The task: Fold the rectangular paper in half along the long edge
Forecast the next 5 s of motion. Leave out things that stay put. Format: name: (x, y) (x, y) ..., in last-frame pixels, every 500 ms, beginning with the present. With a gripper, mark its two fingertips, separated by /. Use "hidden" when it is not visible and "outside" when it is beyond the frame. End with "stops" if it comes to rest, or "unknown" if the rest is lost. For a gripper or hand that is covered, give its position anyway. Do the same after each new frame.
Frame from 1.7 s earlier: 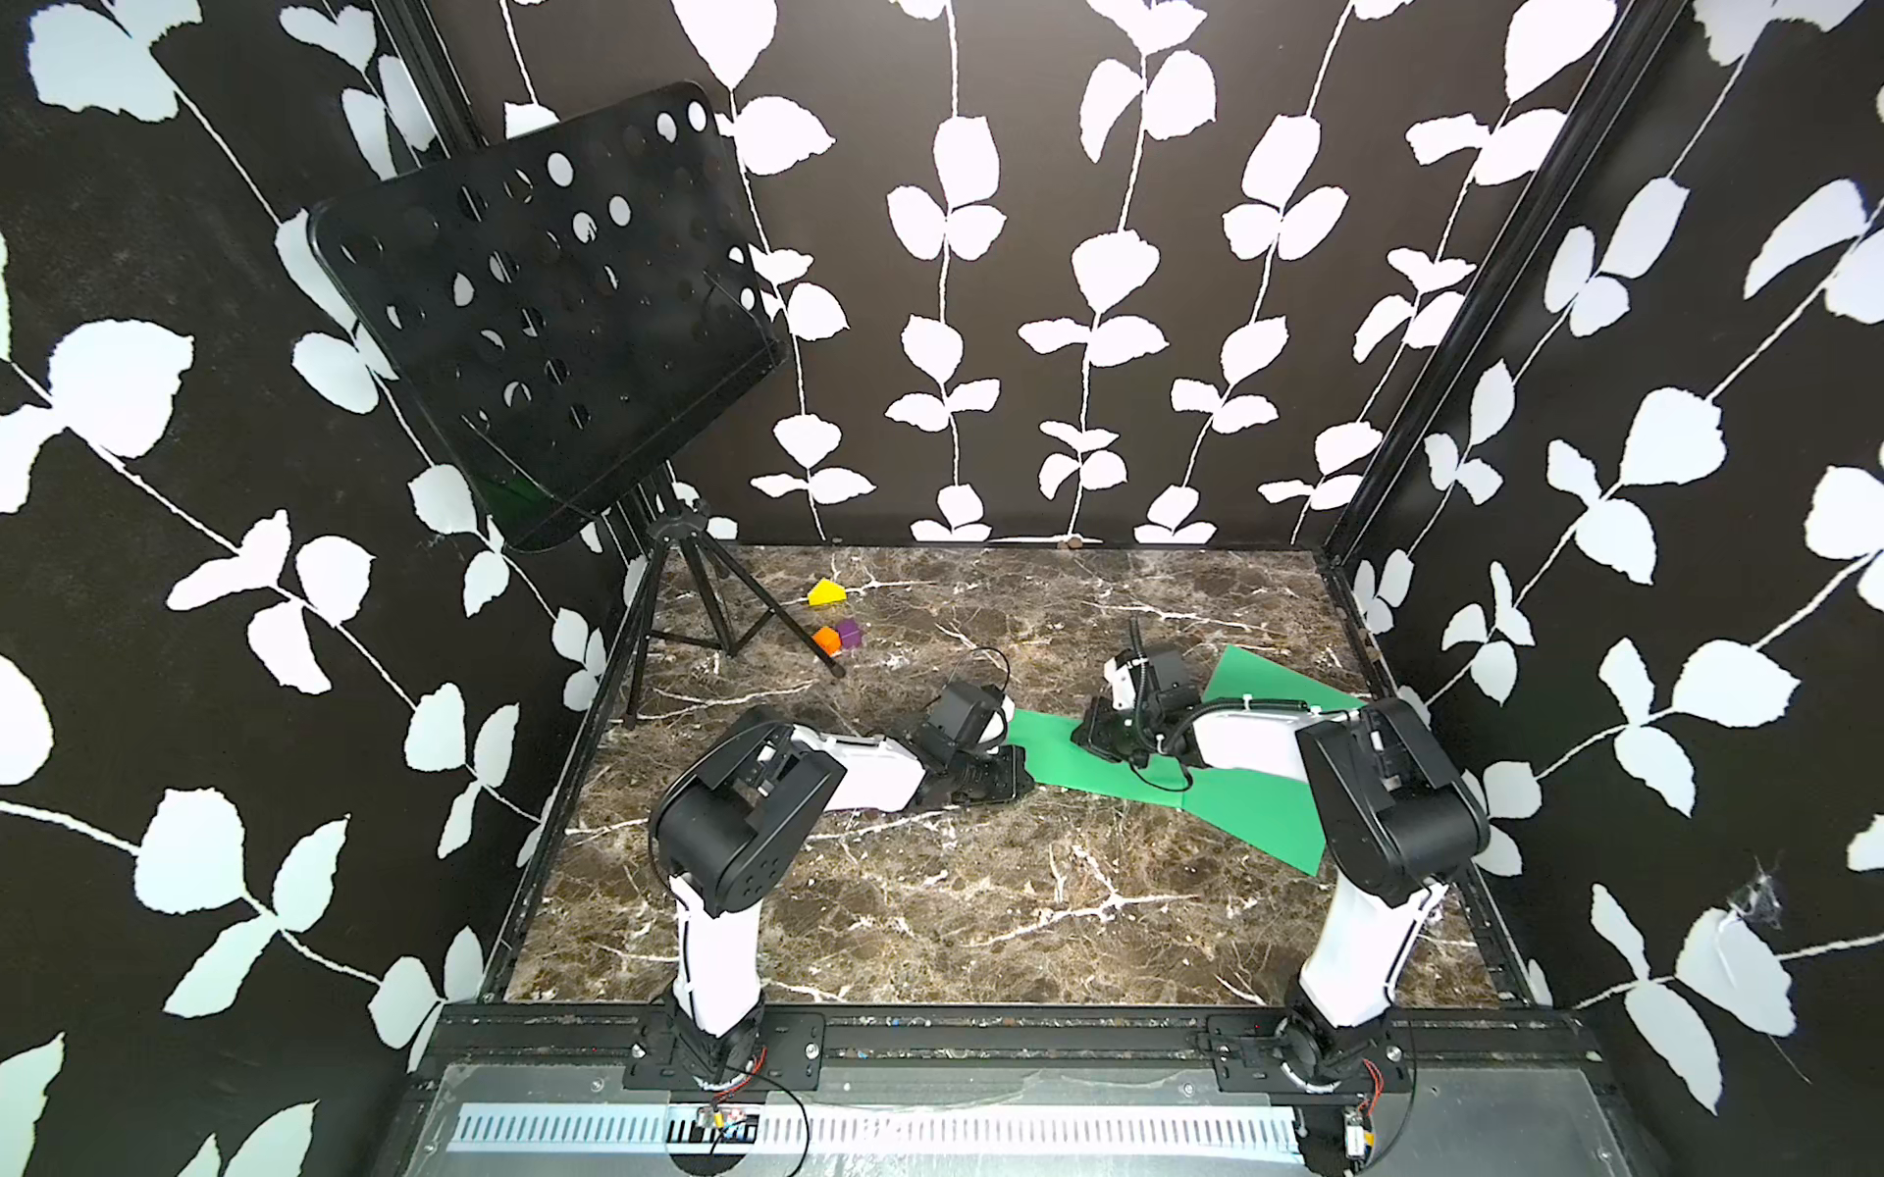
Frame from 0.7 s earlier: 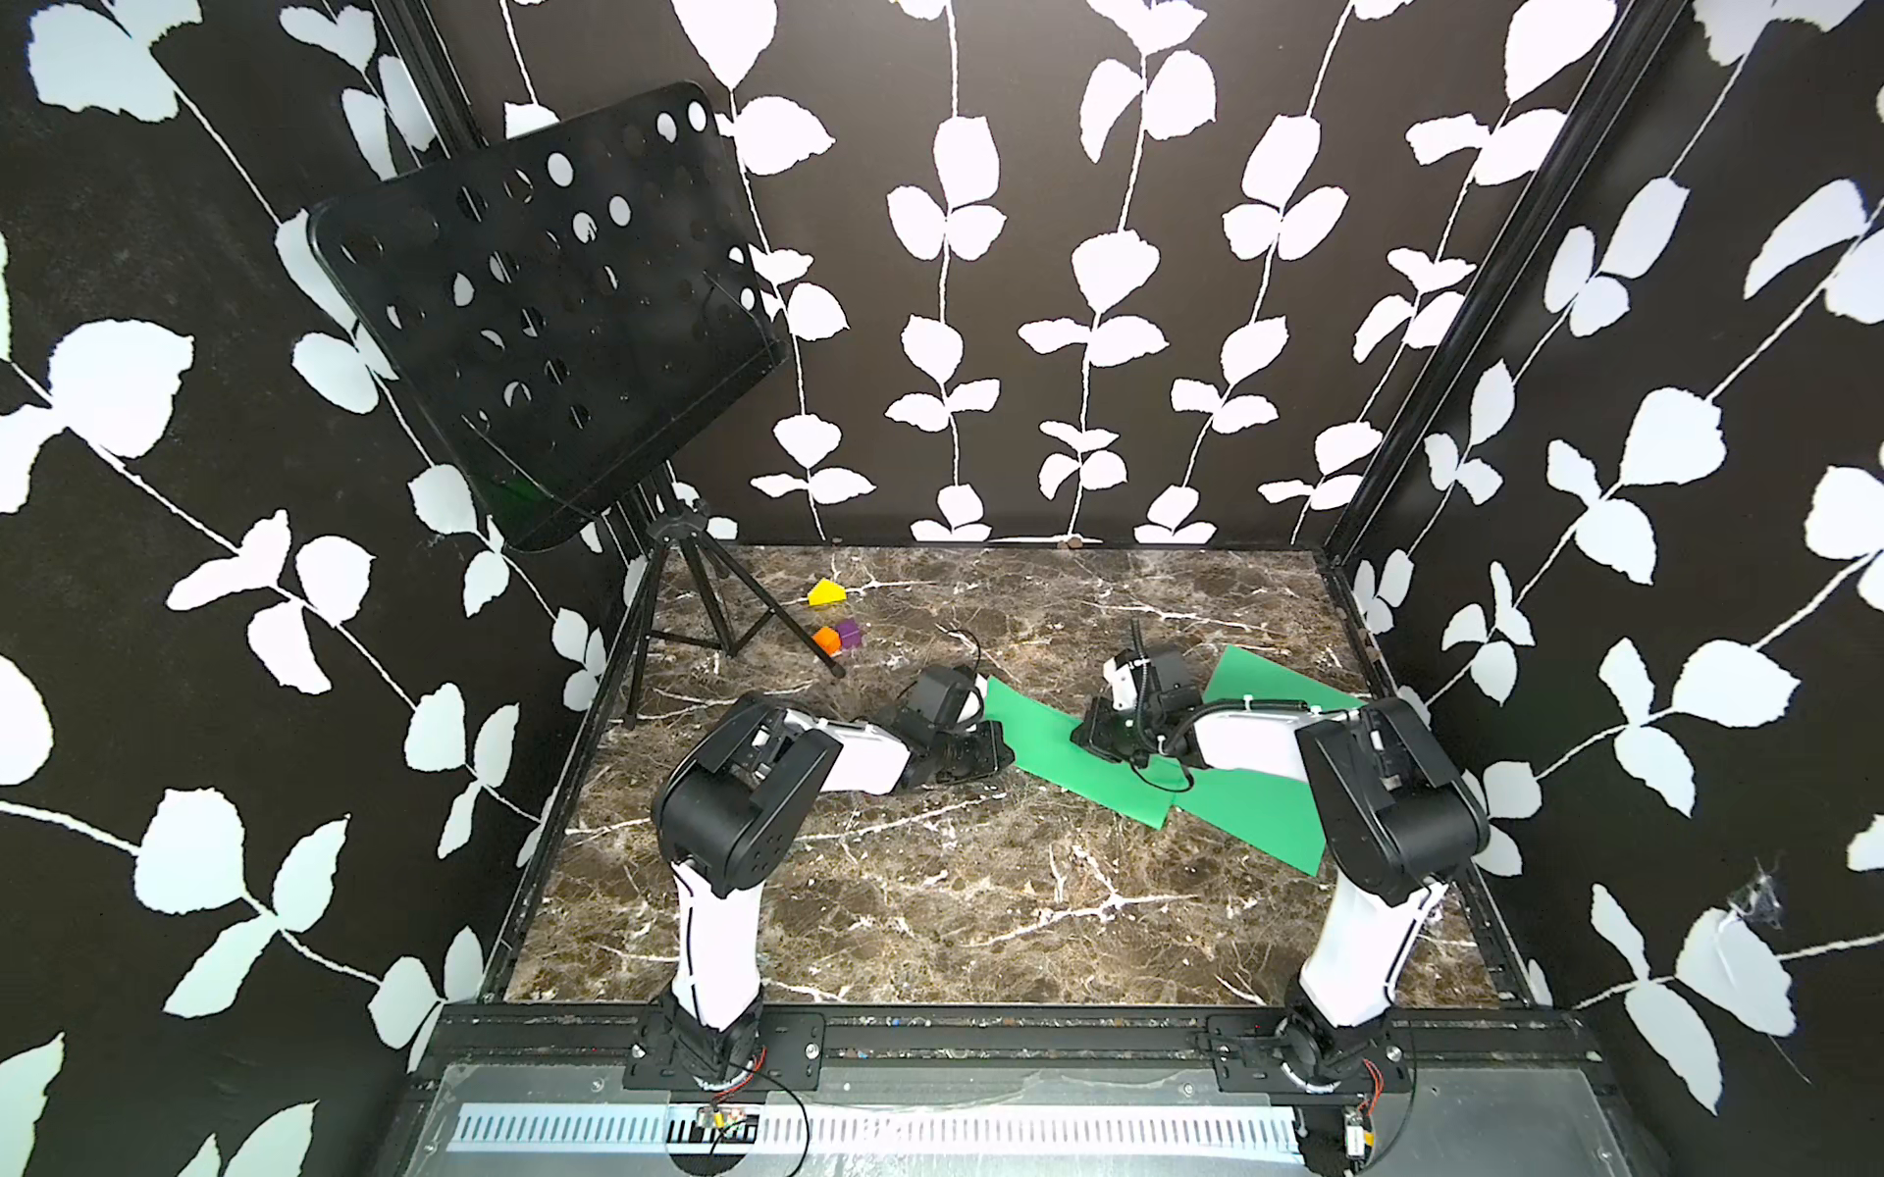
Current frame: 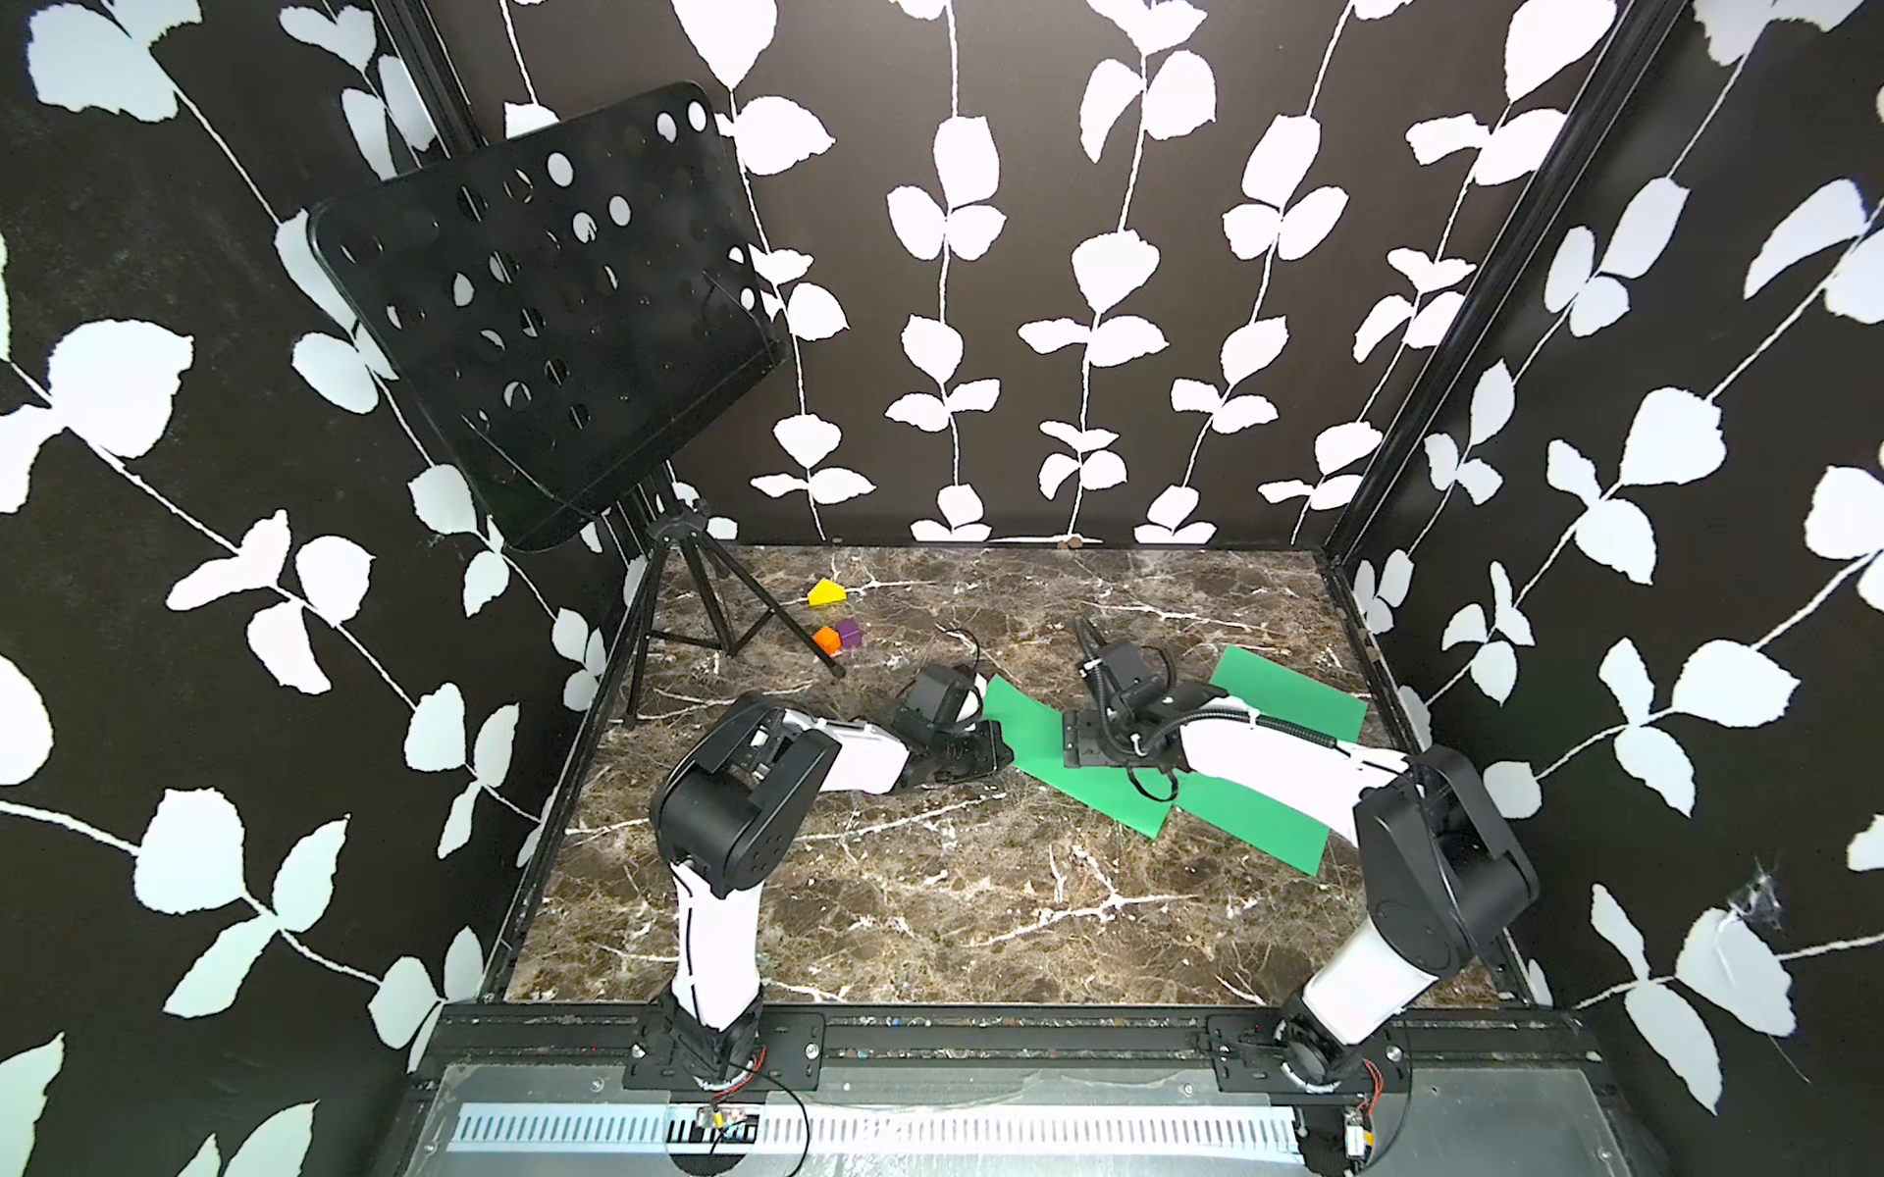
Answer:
narrow folded green paper: (1074, 753) (1073, 753) (1071, 753) (1069, 754) (1067, 755) (1066, 756) (1066, 754) (1049, 718) (1015, 650) stops
left gripper: (1010, 762)/(1010, 747) (1011, 759)/(1011, 744) (1007, 755)/(1007, 740) (980, 749)/(979, 734) (952, 743)/(950, 729) (928, 741)/(925, 726) (924, 745)/(921, 727) (920, 748)/(918, 728) (922, 752)/(921, 731) (932, 758)/(930, 734) (940, 763)/(940, 739)
right gripper: (1069, 759)/(1069, 733) (1070, 774)/(1070, 749) (1072, 786)/(1072, 762) (1074, 786)/(1074, 762) (1076, 786)/(1076, 762) (1075, 786)/(1075, 762) (1053, 804)/(1051, 780) (1030, 770)/(1028, 748) (1023, 689)/(1023, 667) (1076, 700)/(1077, 677) (1141, 747)/(1144, 726)

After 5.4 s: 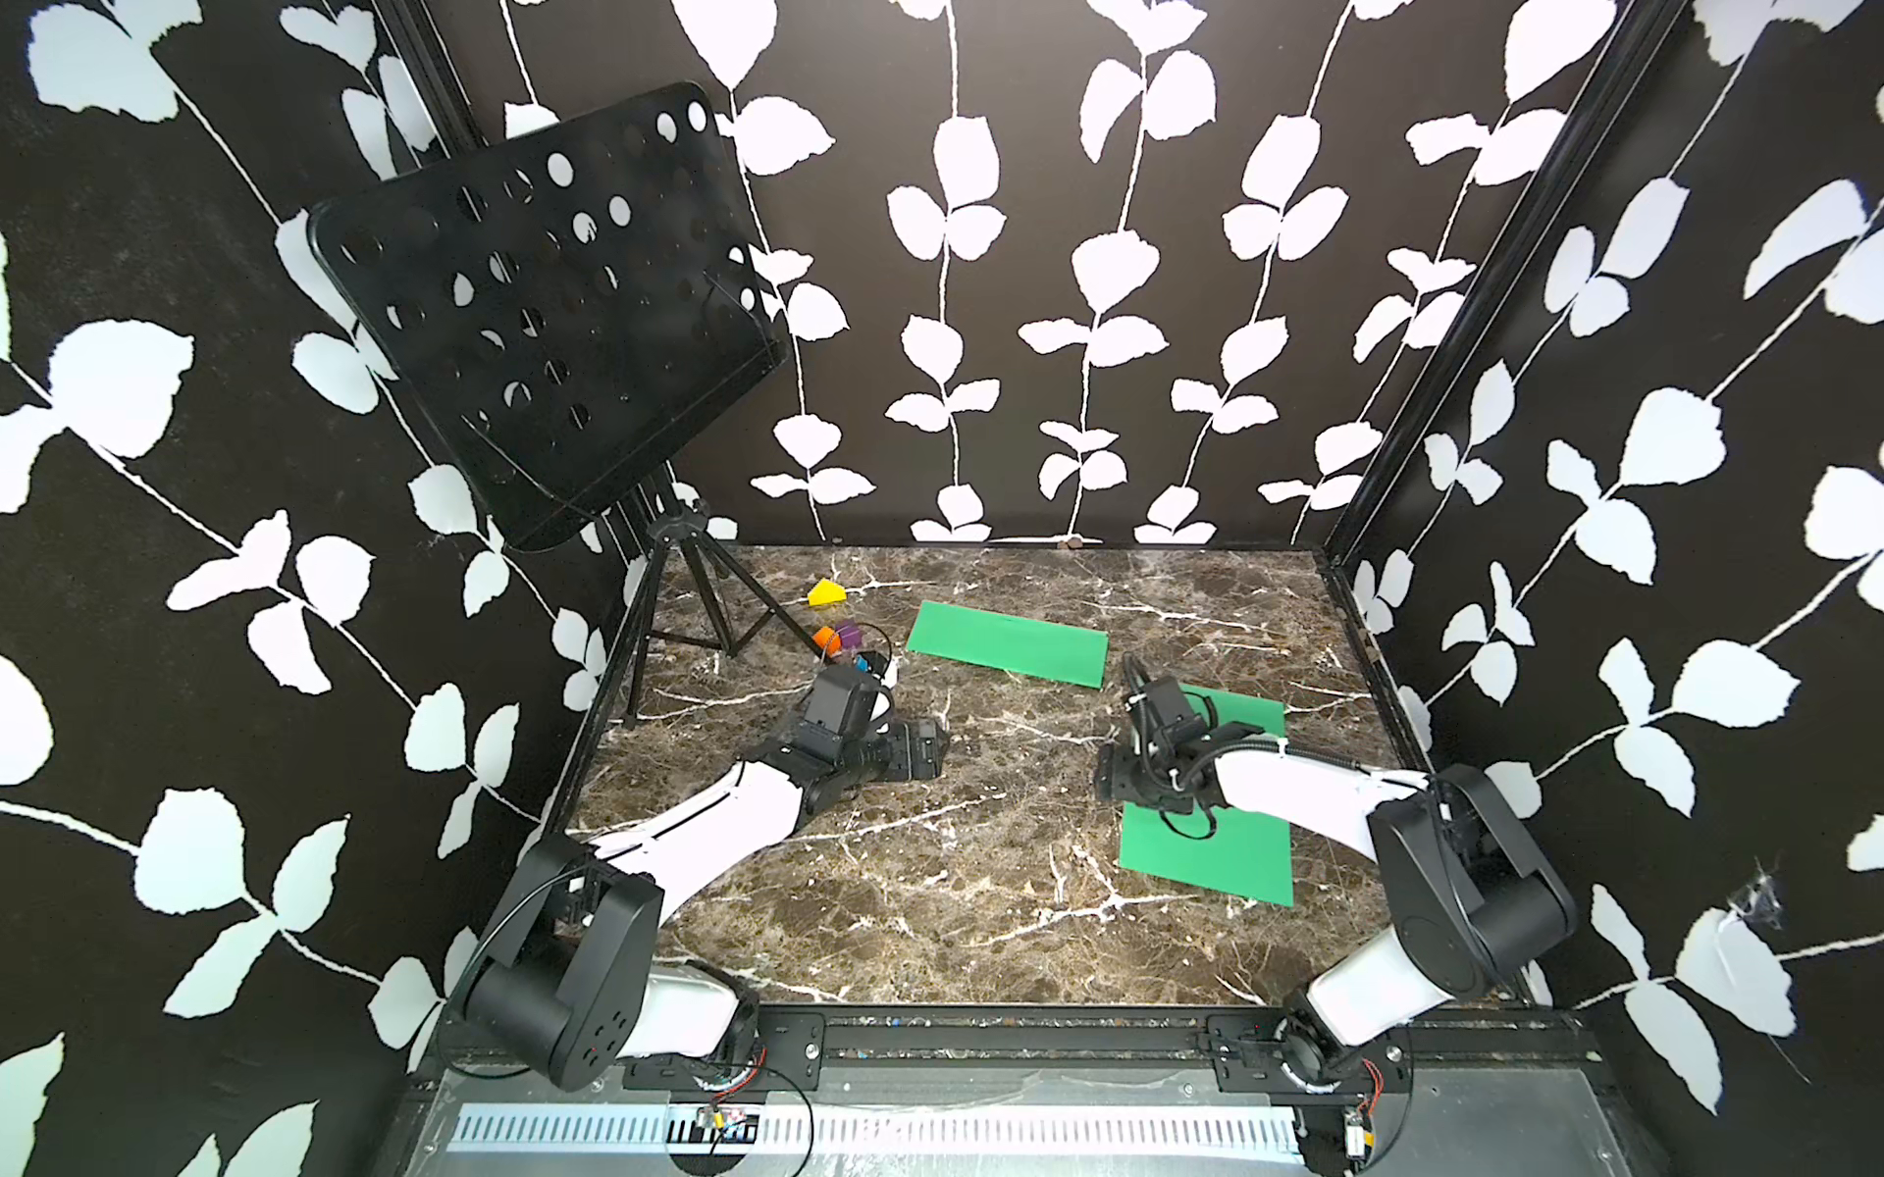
green paper sheet: (1207, 789) (1122, 809) (1080, 821) (1080, 821) (1075, 817) (1054, 797) (1055, 785) (1060, 782) (1058, 777) (1052, 767) (1030, 756)
left gripper: (942, 765)/(942, 739) (945, 768)/(945, 742) (948, 771)/(948, 744) (996, 811)/(1001, 789) (1018, 835)/(1027, 815) (1016, 832)/(1025, 814) (1019, 829)/(1028, 808) (1024, 823)/(1033, 803) (1024, 815)/(1031, 795) (1000, 793)/(999, 775) (1009, 756)/(1011, 745)
right gripper: (1101, 792)/(1104, 768) (1013, 806)/(1016, 783) (986, 827)/(989, 804) (1071, 831)/(1075, 809) (1108, 822)/(1112, 803) (1063, 789)/(1060, 780) (1054, 792)/(1051, 784) (1059, 809)/(1056, 800) (1071, 813)/(1071, 804) (1071, 805)/(1071, 796) (1053, 792)/(1050, 783)

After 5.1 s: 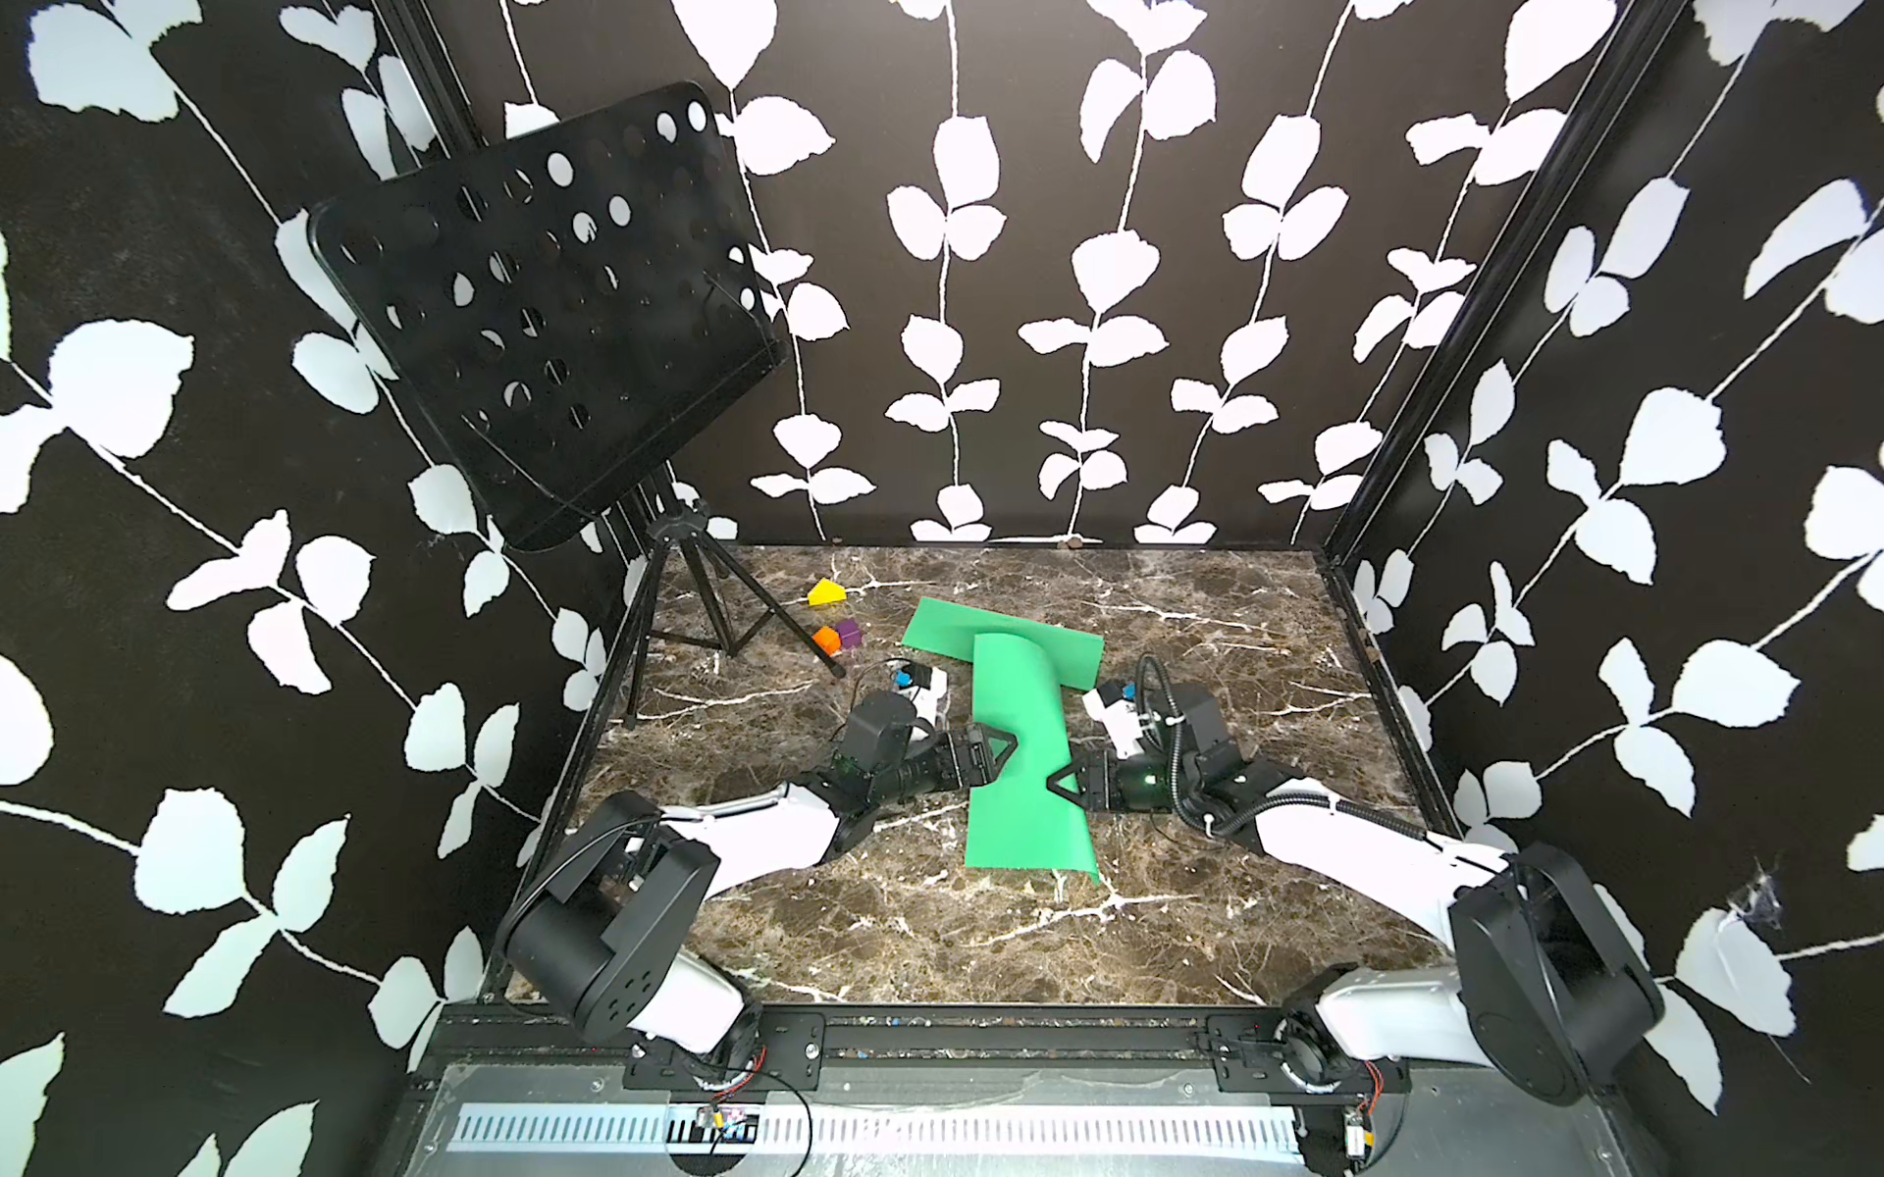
green paper sheet: (1024, 753) (1016, 742) (1017, 742) (1018, 742) (1048, 706) (1057, 668) (1095, 700) (1095, 717) (1095, 733) (1091, 755) (1089, 775)
left gripper: (1013, 747)/(1016, 739) (1016, 736)/(1018, 727) (1004, 737)/(1007, 728) (992, 739)/(995, 730) (1018, 694)/(1022, 686) (1051, 618)/(1054, 606) (1039, 636)/(1042, 627) (1038, 655)/(1040, 646) (1034, 681)/(1037, 672) (1028, 726)/(1031, 718) (1032, 740)/(1035, 733)
right gripper: (1048, 789)/(1045, 780) (1045, 768)/(1042, 759) (1048, 769)/(1045, 761) (1051, 771)/(1048, 762) (1074, 739)/(1071, 730) (1154, 771)/(1154, 759) (1186, 736)/(1186, 724) (1188, 734)/(1188, 722) (1186, 729)/(1187, 717) (1173, 723)/(1176, 711) (1172, 760)/(1174, 748)

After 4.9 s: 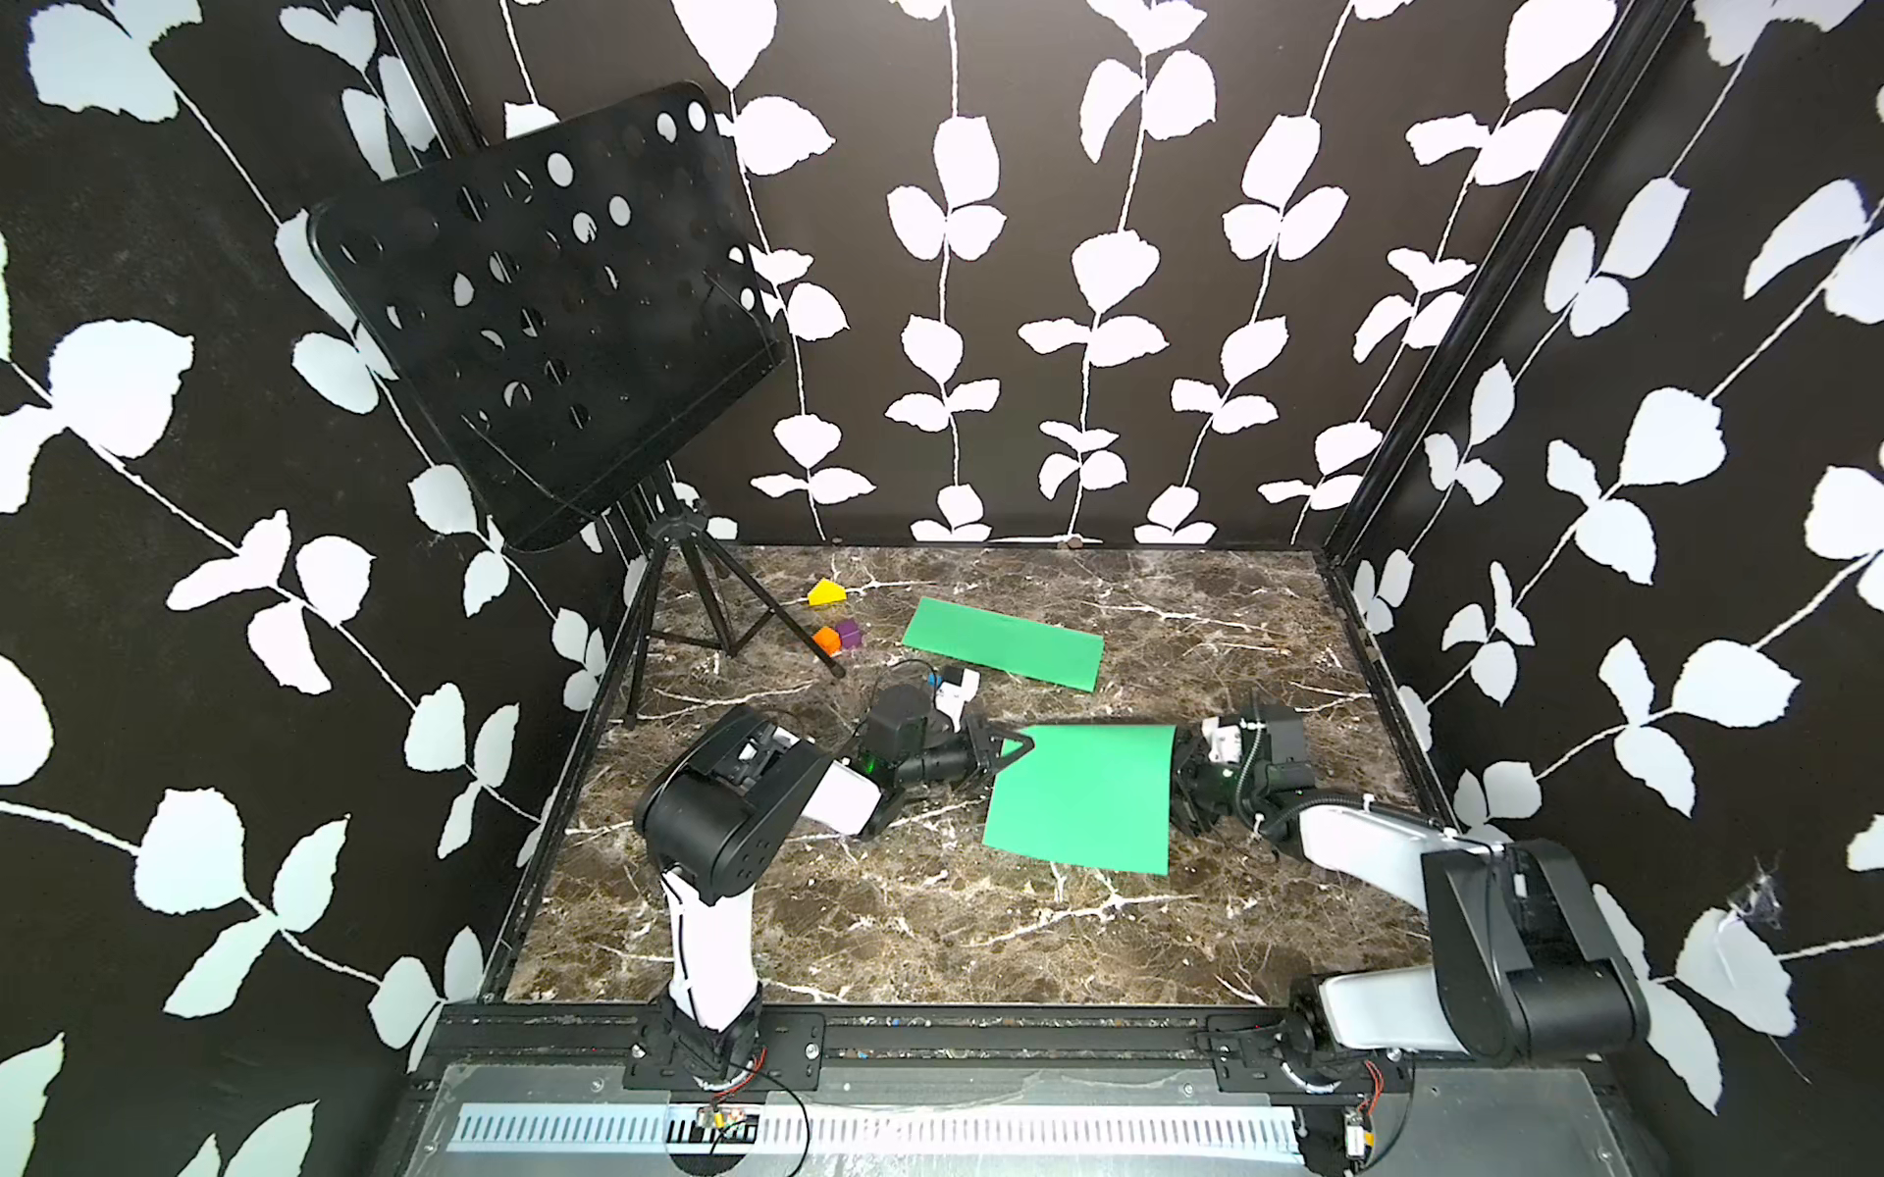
green paper sheet: (1086, 786) (1098, 733) (1083, 789) (1075, 841) (1067, 832) (1058, 786) (1050, 769) (1048, 786) (1046, 804) (1045, 819) (1040, 821)
left gripper: (1030, 747)/(1033, 742) (1039, 709)/(1042, 700) (1024, 750)/(1027, 744) (1022, 808)/(1025, 802) (1014, 815)/(1017, 809) (1005, 779)/(1008, 771) (1000, 763)/(1003, 754) (996, 782)/(999, 774) (992, 801)/(995, 794) (989, 814)/(992, 808) (989, 815)/(992, 809)
right gripper: (1169, 768)/(1172, 756) (1183, 727)/(1183, 715) (1169, 762)/(1172, 750) (1182, 799)/(1182, 787) (1176, 814)/(1176, 804) (1169, 830)/(1169, 822) (1154, 848)/(1154, 839) (1137, 819)/(1137, 810) (1120, 791)/(1120, 782) (1108, 782)/(1108, 773) (1107, 814)/(1107, 805)

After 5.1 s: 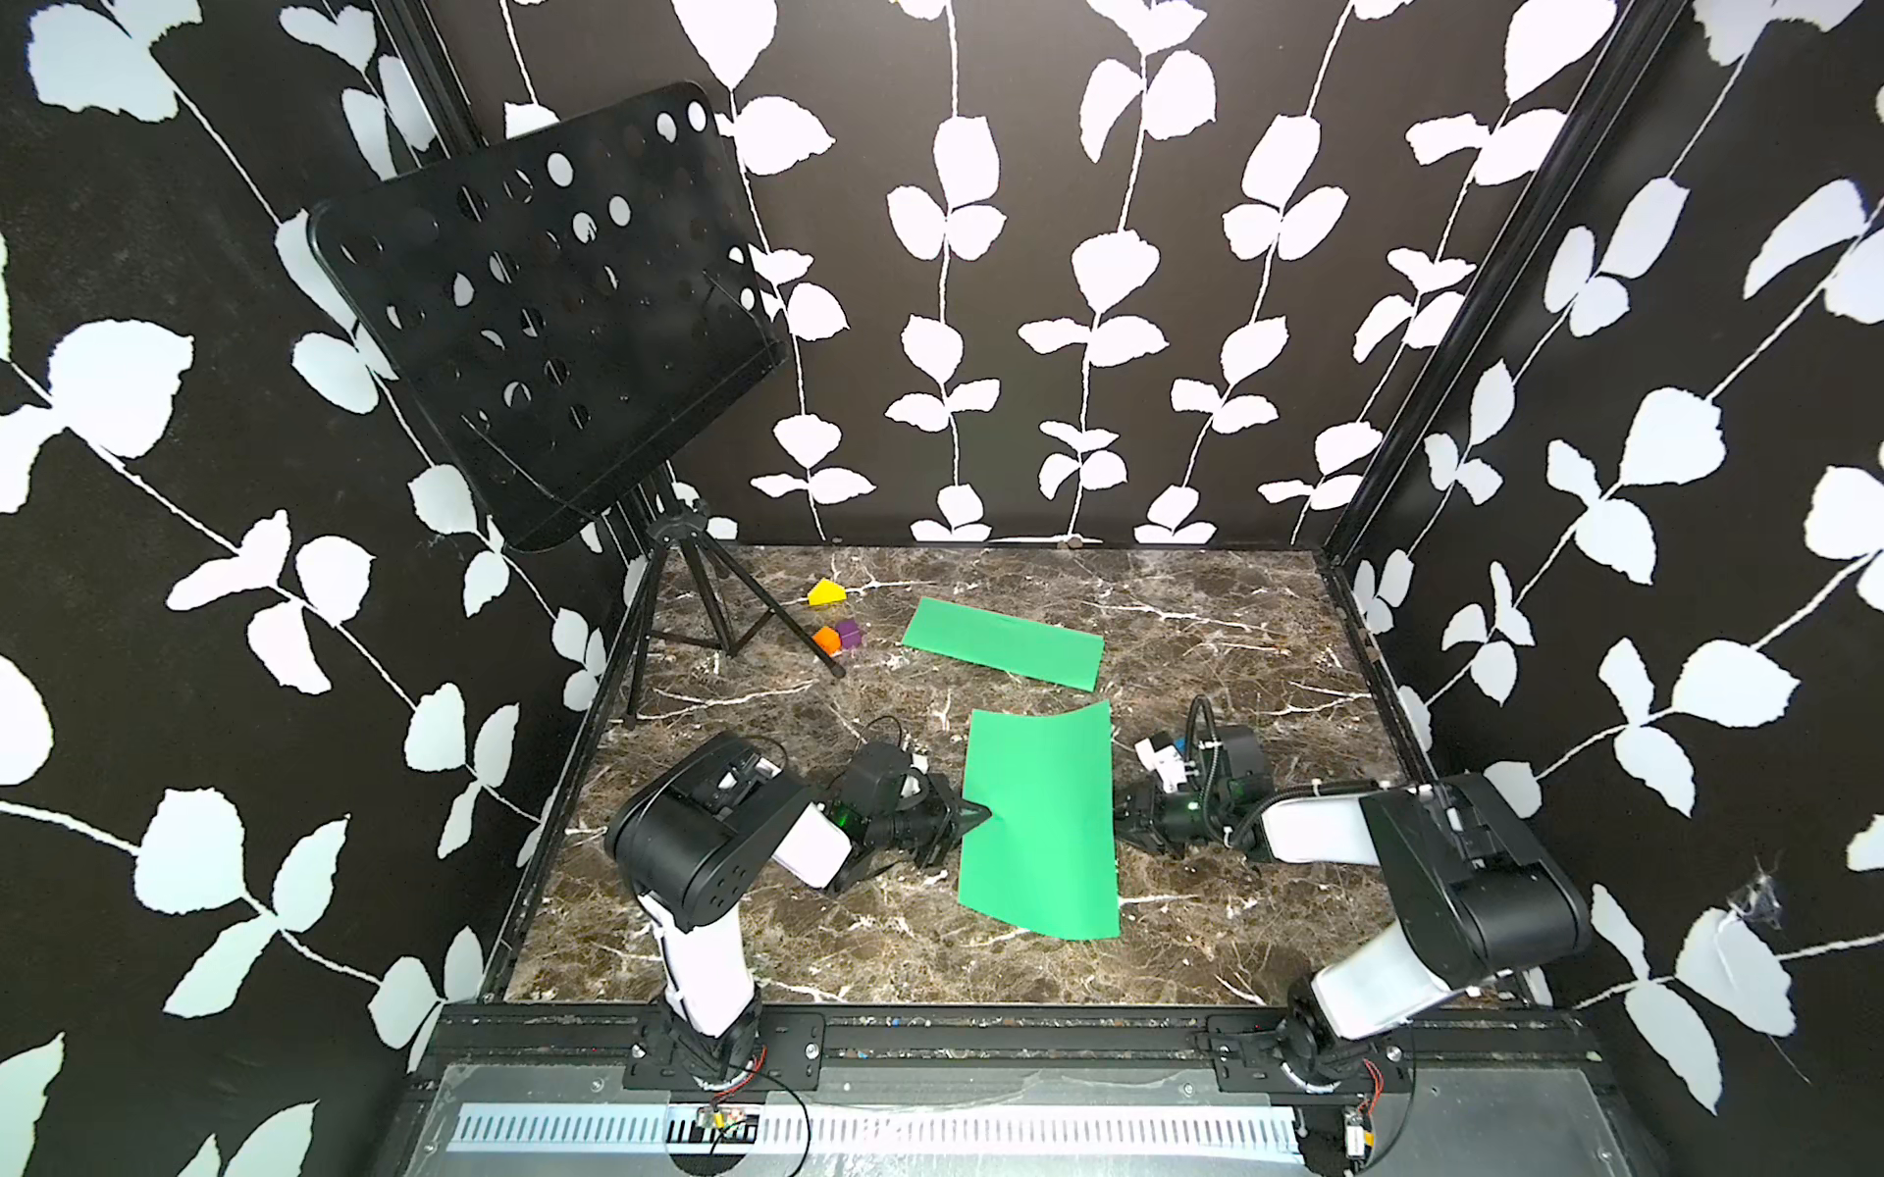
right gripper: (1107, 821)/(1107, 812) (1109, 820)/(1109, 812) (1095, 811)/(1095, 802) (1058, 802)/(1058, 793) (1037, 804)/(1037, 799) (1029, 797)/(1029, 791) stops

